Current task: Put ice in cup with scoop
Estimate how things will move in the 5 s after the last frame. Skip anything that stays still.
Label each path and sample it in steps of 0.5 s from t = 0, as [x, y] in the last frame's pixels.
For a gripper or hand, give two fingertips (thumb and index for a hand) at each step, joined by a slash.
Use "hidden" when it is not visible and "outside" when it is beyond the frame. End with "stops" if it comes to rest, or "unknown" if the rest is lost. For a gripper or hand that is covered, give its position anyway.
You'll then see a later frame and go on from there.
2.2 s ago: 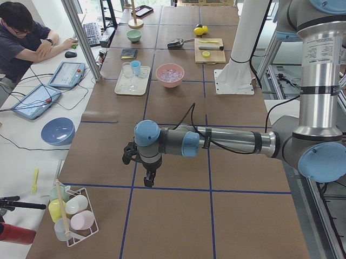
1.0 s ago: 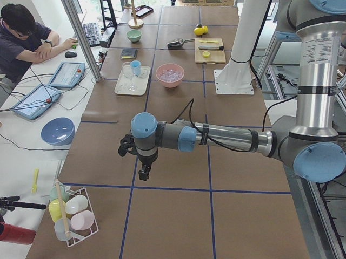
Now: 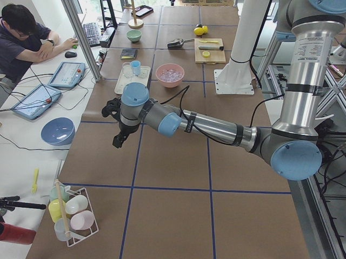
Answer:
robot's left gripper: [120, 146]/[132, 132] [128, 125]/[143, 116] [147, 105]/[162, 101] [156, 95]/[170, 93] [163, 94]/[175, 93] [164, 90]/[176, 90] stops
robot's right gripper: [172, 7]/[170, 2] [173, 8]/[170, 4] [173, 8]/[170, 4] [172, 8]/[170, 4] [172, 8]/[170, 4] [172, 8]/[170, 4] [172, 11]/[170, 7] [175, 19]/[174, 15] [179, 29]/[179, 25] [187, 38]/[186, 33] [191, 41]/[190, 36]

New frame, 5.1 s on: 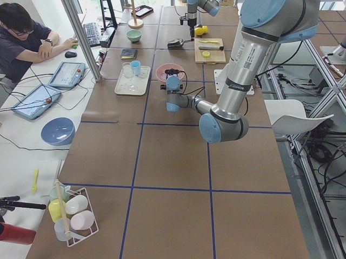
metal scoop: [178, 43] [178, 43] [178, 43] [178, 43] [176, 42] [175, 41] [175, 42] [176, 44] [177, 45] [176, 50] [176, 53]
robot's right gripper: [192, 41]/[191, 36] [192, 44]/[191, 39] [191, 45]/[191, 41] [191, 44]/[191, 42] [189, 41]/[189, 40] [188, 41]/[187, 40] [186, 39]/[184, 39] [186, 38]/[184, 37] [189, 38]/[187, 36] [189, 39]/[186, 38] [188, 40]/[186, 39]

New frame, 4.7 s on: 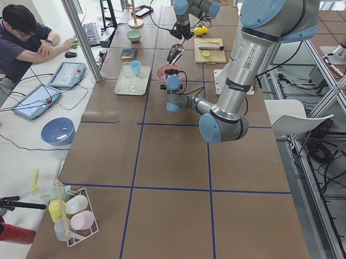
metal scoop: [176, 52] [176, 54] [177, 56] [176, 60] [175, 64] [173, 69] [173, 69] [172, 70] [171, 71] [169, 66] [168, 60]
hand on the left: [74, 39]/[78, 42] [74, 39]/[78, 42] [74, 39]/[78, 42] [74, 39]/[78, 42] [74, 39]/[78, 42] [73, 39]/[77, 41] [70, 38]/[74, 39] [67, 37]/[72, 37] [64, 36]/[69, 36] [66, 37]/[71, 37] [67, 38]/[72, 38]
hand on the right: [39, 50]/[38, 55] [39, 50]/[38, 55] [39, 50]/[38, 54] [46, 43]/[46, 46] [59, 32]/[61, 32] [70, 21]/[75, 19] [57, 25]/[61, 26] [43, 29]/[47, 32] [31, 34]/[34, 38] [33, 40]/[36, 44] [34, 46]/[38, 49]
robot's right gripper: [188, 40]/[186, 39] [188, 40]/[186, 38] [188, 42]/[186, 41] [188, 45]/[185, 43] [185, 52]/[182, 50] [184, 57]/[182, 55] [183, 61]/[181, 60] [183, 62]/[181, 60] [183, 62]/[181, 61] [184, 61]/[182, 60] [184, 58]/[182, 57]

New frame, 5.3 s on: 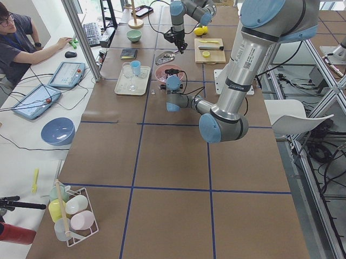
metal scoop: [167, 57] [158, 54] [150, 51] [146, 48] [146, 46] [145, 44] [145, 43] stops
hand on the left: [68, 39]/[73, 39] [46, 32]/[50, 30] [25, 24]/[28, 21] [12, 22]/[14, 19] [8, 24]/[9, 21] [4, 27]/[3, 24] [8, 25]/[7, 21] [14, 23]/[15, 16] [20, 22]/[22, 16] [27, 22]/[31, 18] [25, 23]/[31, 21]
hand on the right: [36, 51]/[39, 53] outside outside outside outside outside outside outside [30, 21]/[31, 17] [32, 23]/[35, 19] [30, 26]/[33, 24]
robot's right gripper: [182, 54]/[180, 53] [176, 48]/[175, 46] [167, 48]/[166, 46] [162, 47]/[161, 45] [161, 42]/[160, 40] [161, 34]/[159, 33] [160, 32]/[158, 30] stops

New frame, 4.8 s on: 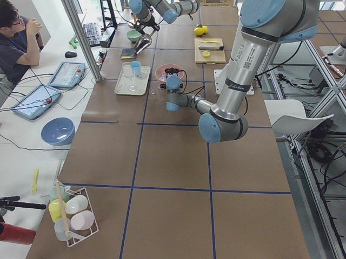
metal scoop: [144, 42] [143, 40] [152, 35] [161, 32] [168, 35] [175, 38] [176, 40] [176, 42] stops
hand on the left: [31, 22]/[37, 21] [17, 26]/[22, 21] [14, 25]/[20, 20] [13, 24]/[18, 18] [13, 24]/[19, 18] [13, 25]/[19, 18] [13, 25]/[19, 19] [13, 25]/[19, 19] [12, 25]/[19, 19] [10, 26]/[17, 20] [6, 27]/[13, 24]
hand on the right: [36, 25]/[39, 23] [21, 28]/[24, 26] [19, 26]/[22, 22] [19, 25]/[21, 19] [19, 25]/[21, 19] [19, 25]/[21, 19] [19, 25]/[21, 20] [19, 25]/[21, 20] [18, 25]/[20, 20] stops
robot's right gripper: [159, 31]/[157, 29] [160, 33]/[158, 31] [168, 35]/[167, 33] [179, 32]/[179, 31] [186, 34]/[186, 33] [190, 39]/[189, 37] [189, 45]/[189, 43] [189, 45]/[189, 44] [189, 46]/[189, 43] [184, 42]/[184, 37] [176, 30]/[175, 24]

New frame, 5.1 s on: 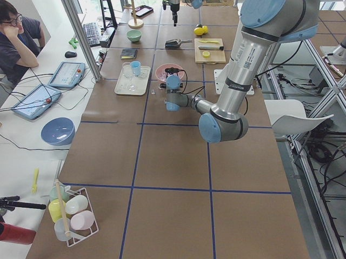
robot's left gripper: [164, 86]/[177, 86] [164, 86]/[176, 86] [160, 87]/[172, 88] [143, 95]/[157, 94] [121, 108]/[136, 107] [98, 134]/[116, 131] [98, 171]/[114, 158] [124, 186]/[133, 167] [124, 171]/[134, 154] [133, 182]/[141, 163] [139, 192]/[146, 173]
robot's right gripper: [175, 27]/[174, 21] [173, 11]/[170, 5] [175, 6]/[173, 1] [176, 6]/[173, 1] [176, 6]/[174, 2] stops

